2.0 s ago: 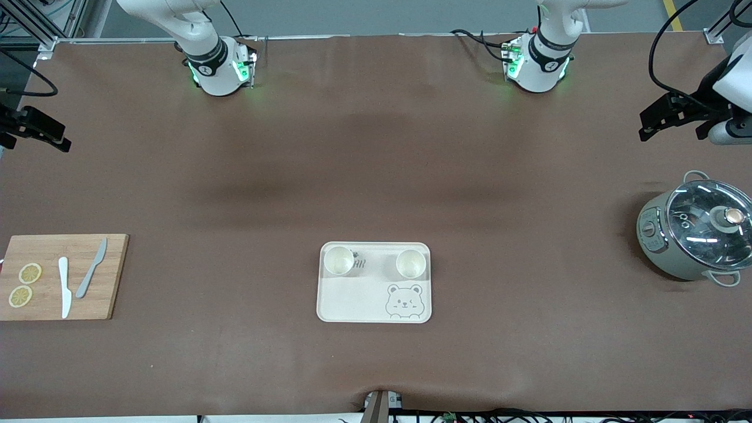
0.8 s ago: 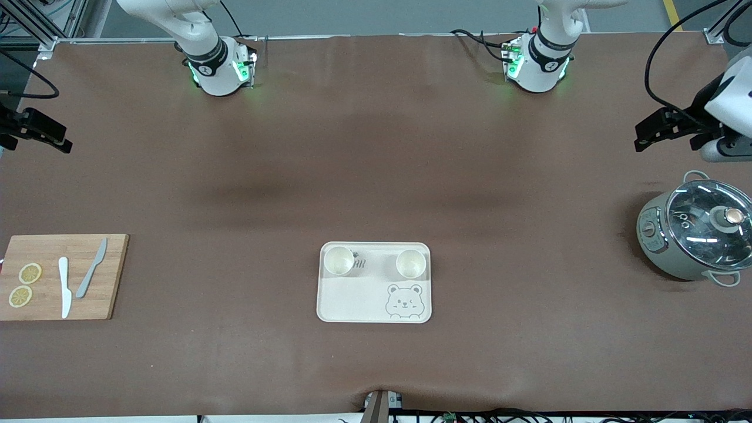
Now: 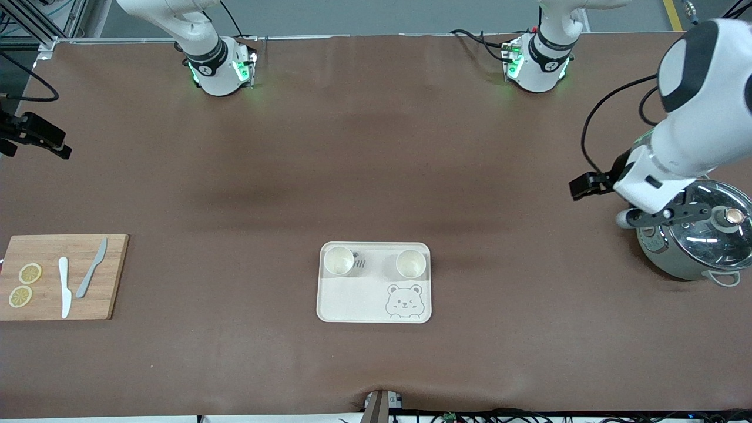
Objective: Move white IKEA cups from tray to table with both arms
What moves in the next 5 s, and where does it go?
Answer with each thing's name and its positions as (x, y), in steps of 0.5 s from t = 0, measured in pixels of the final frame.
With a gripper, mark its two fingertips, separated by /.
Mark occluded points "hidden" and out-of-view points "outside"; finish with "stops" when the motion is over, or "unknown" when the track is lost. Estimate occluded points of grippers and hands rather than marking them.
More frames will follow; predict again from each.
white cup: (410, 263) (410, 263) (410, 263) (410, 263) (411, 264) (413, 266) (414, 268) (453, 264) (506, 259) (530, 242) (538, 238)
robot's left gripper: (576, 196)/(620, 192) (513, 220)/(553, 214) (453, 245)/(490, 237) (423, 262)/(453, 256) (410, 261)/(433, 256) (416, 261)/(422, 259) (419, 267)/(420, 267) (465, 263)/(466, 262) (519, 259)/(520, 259) (544, 240)/(545, 239) (548, 232)/(549, 232)
robot's right gripper: (17, 152)/(68, 154) (32, 163)/(82, 165) (42, 171)/(90, 172) (52, 194)/(99, 195) (81, 234)/(124, 233) (100, 255)/(141, 253) (154, 269)/(190, 266) (211, 267)/(243, 268) (269, 255)/(298, 265) (306, 248)/(334, 259) (320, 248)/(341, 256)

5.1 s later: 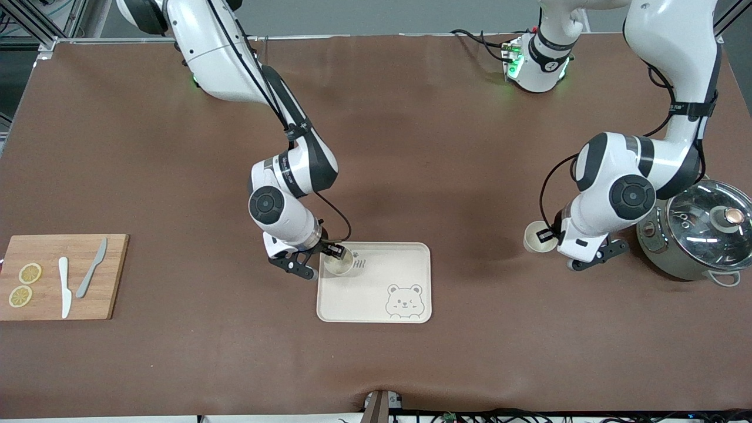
white cup: (340, 261) (342, 260) (311, 263) (250, 249) (188, 235) (165, 230) stops
robot's left gripper: (549, 234)/(550, 234) (550, 242)/(551, 242) (548, 243)/(552, 242) (541, 254)/(565, 244) (560, 262)/(590, 249) (601, 243)/(639, 230) (626, 205)/(672, 197) (639, 162)/(688, 154) (622, 137)/(672, 133) stops
robot's right gripper: (322, 249)/(340, 256) (333, 255)/(334, 255) (301, 259)/(302, 259) (227, 248)/(227, 248) (175, 232)/(176, 232) (148, 229)/(149, 229) (152, 229)/(153, 229) (144, 229)/(161, 228) (139, 228)/(163, 226) (100, 250)/(134, 244) (88, 245)/(123, 243)

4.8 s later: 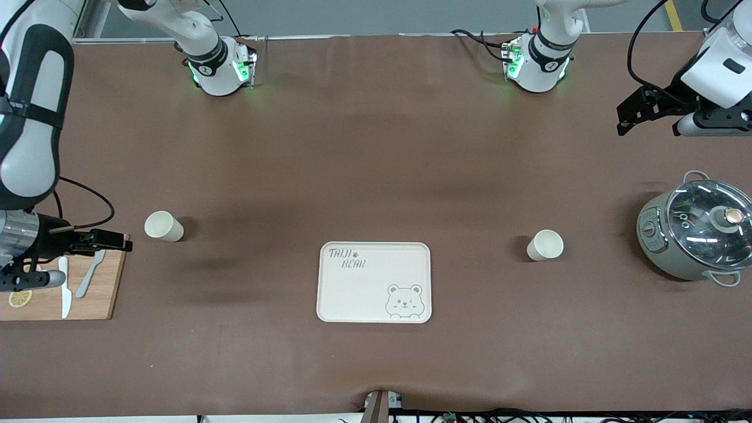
robot's left gripper: (621, 132)/(671, 132) (624, 134)/(675, 134) (629, 136)/(679, 135) (634, 136)/(684, 135) (634, 137)/(684, 135) (634, 136)/(684, 135) (633, 133)/(683, 132) (635, 128)/(686, 126) stops
robot's right gripper: (94, 252)/(129, 247) (62, 225)/(102, 220) (23, 196)/(74, 191) (22, 179)/(72, 176) (23, 170)/(73, 164) (25, 156)/(74, 152) (25, 151)/(74, 148) (13, 146)/(64, 143) (7, 146)/(59, 145) (13, 144)/(63, 147) (1, 142)/(51, 146)

